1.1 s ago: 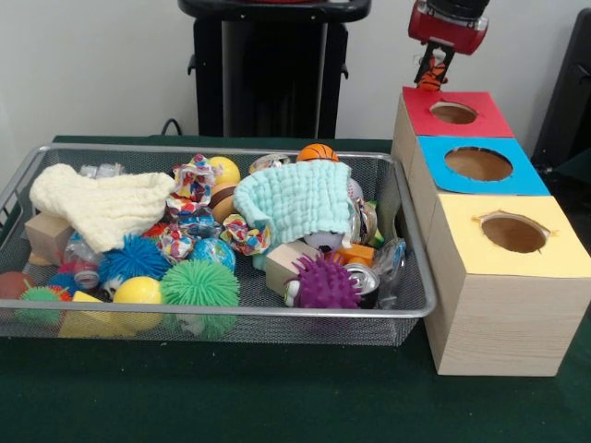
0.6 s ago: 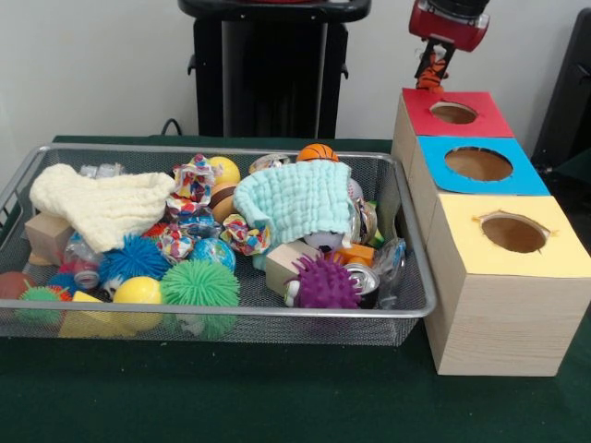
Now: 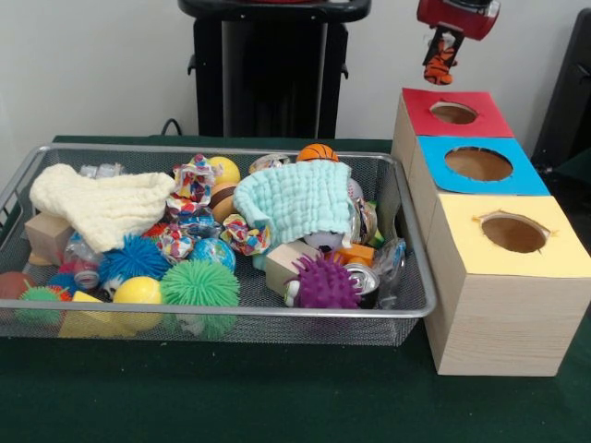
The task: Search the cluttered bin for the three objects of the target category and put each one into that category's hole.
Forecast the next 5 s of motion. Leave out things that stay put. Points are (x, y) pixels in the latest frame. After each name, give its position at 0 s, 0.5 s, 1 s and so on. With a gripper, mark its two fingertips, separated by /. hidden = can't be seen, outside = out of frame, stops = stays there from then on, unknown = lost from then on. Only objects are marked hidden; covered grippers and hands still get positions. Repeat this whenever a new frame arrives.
orange striped plush tiger: (440, 62) (454, 71) (448, 85) (439, 93) (445, 92) (458, 94) (459, 94) (460, 94) (458, 97) stops
gripper: (430, 68)/(427, 67) (446, 78)/(442, 77) (437, 92)/(434, 91) (428, 99)/(425, 98) (433, 98)/(430, 97) (449, 97)/(446, 96) (451, 98)/(448, 97) (451, 98)/(447, 97) (462, 101)/(436, 94) stops

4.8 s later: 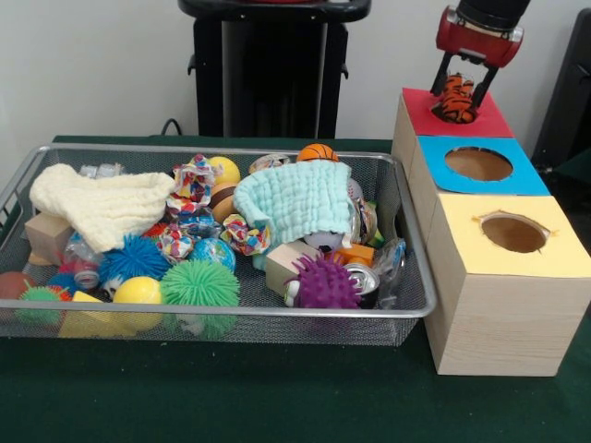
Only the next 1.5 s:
gripper: (462, 102)/(435, 93) (468, 101)/(439, 92) (473, 102)/(445, 94) (478, 91)/(449, 83)

